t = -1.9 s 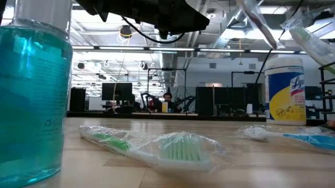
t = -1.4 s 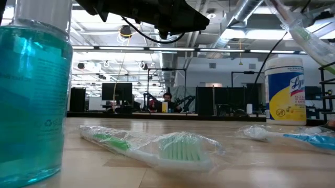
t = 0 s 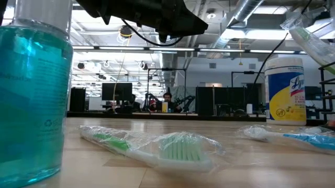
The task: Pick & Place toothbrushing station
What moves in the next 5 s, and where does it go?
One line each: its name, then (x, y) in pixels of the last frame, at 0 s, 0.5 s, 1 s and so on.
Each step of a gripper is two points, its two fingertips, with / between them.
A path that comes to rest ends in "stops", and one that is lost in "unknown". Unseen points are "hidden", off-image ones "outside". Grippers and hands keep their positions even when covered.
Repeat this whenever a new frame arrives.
wrapped purple toothbrush: hidden (333, 16) (334, 14) (325, 9) (314, 6) (315, 5) (314, 4) (315, 3) (319, 2) (323, 1) (325, 1)
robot's left gripper: (204, 32)/(207, 29) (203, 34)/(206, 31) (203, 34)/(206, 31) outside outside outside outside outside outside outside outside

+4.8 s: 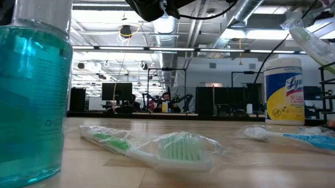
wrapped purple toothbrush: (326, 1) (324, 1) (323, 2) (321, 3) (315, 6) (315, 9) (322, 11) (324, 13) (321, 22) (317, 32) (319, 38)
robot's left gripper: outside outside outside outside outside outside outside outside outside (322, 13)/(322, 12) (321, 17)/(322, 17)

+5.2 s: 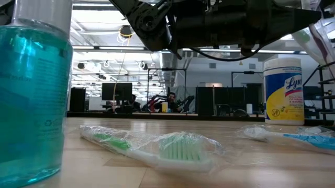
wrapped purple toothbrush: (319, 40) (318, 40) (328, 46) (326, 47) (324, 49) stops
robot's left gripper: (321, 16)/(322, 16) (319, 16)/(320, 16) outside outside (325, 55)/outside (325, 28)/outside (330, 31)/(331, 30) (330, 29)/(333, 27) (324, 36)/outside (316, 38)/(332, 23) (289, 55)/(299, 43)

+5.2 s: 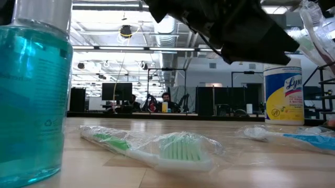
wrapped green toothbrush: (147, 148) (147, 148) (147, 148) (147, 148) (147, 148) (147, 148) (163, 142) (175, 128) (200, 48) hidden hidden
robot's left gripper: (289, 62)/(296, 51) (259, 107)/(262, 105) (197, 104)/(191, 97) (118, 106)/(96, 102) (116, 114)/(93, 112) (108, 130)/(80, 132) (104, 138)/(89, 141) (115, 132)/(115, 133) (151, 82)/(151, 82) (193, 1)/(193, 1) outside

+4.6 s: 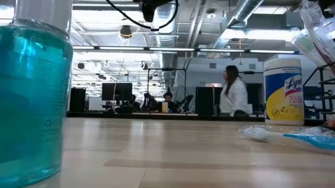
wrapped purple toothbrush: (322, 49) (322, 49) (322, 49) (322, 49) (322, 49) (322, 49) (322, 49) (322, 49) (322, 49) (324, 48) (332, 45)
wrapped green toothbrush: hidden hidden hidden hidden hidden hidden hidden hidden (268, 2) (296, 3) (323, 5)

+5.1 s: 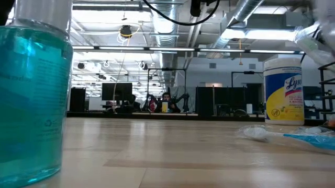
wrapped purple toothbrush: (333, 44) (330, 46) (326, 48) stops
wrapped green toothbrush: (328, 5) hidden hidden hidden hidden hidden (333, 23) (332, 27) (330, 32) stops

